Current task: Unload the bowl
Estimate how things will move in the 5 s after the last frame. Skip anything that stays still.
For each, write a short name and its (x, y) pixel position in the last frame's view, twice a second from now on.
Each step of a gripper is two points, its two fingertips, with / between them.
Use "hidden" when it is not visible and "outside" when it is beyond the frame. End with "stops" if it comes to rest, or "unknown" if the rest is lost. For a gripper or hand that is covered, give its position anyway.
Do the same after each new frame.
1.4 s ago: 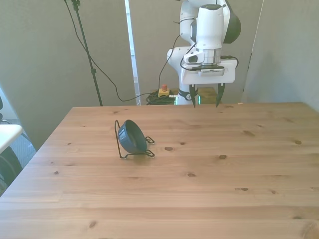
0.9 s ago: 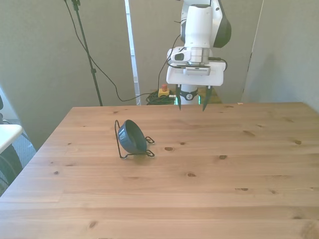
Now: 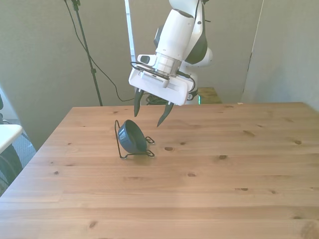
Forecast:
blue bowl: (133, 137) (133, 137) (133, 137) (133, 137) (133, 137) (133, 137) (133, 137) (132, 136) (144, 136) (209, 151) (231, 157)
gripper: (138, 116)/(158, 125) (126, 113)/(144, 125) (120, 116)/(137, 129) (118, 116)/(134, 130) (117, 118)/(133, 132) (120, 121)/(130, 129) (124, 124)/(126, 126) (125, 124)/(125, 124) (131, 123)/(131, 123) (190, 146)/(190, 146) (222, 150)/(222, 150)

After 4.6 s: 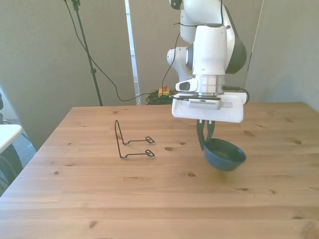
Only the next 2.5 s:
blue bowl: (224, 154) (233, 157) (241, 160) stops
gripper: (201, 148)/(201, 148) (223, 150)/(223, 150) (221, 157)/(221, 157) (220, 158)/(220, 158) (215, 157)/(222, 157) (206, 138)/(224, 137)

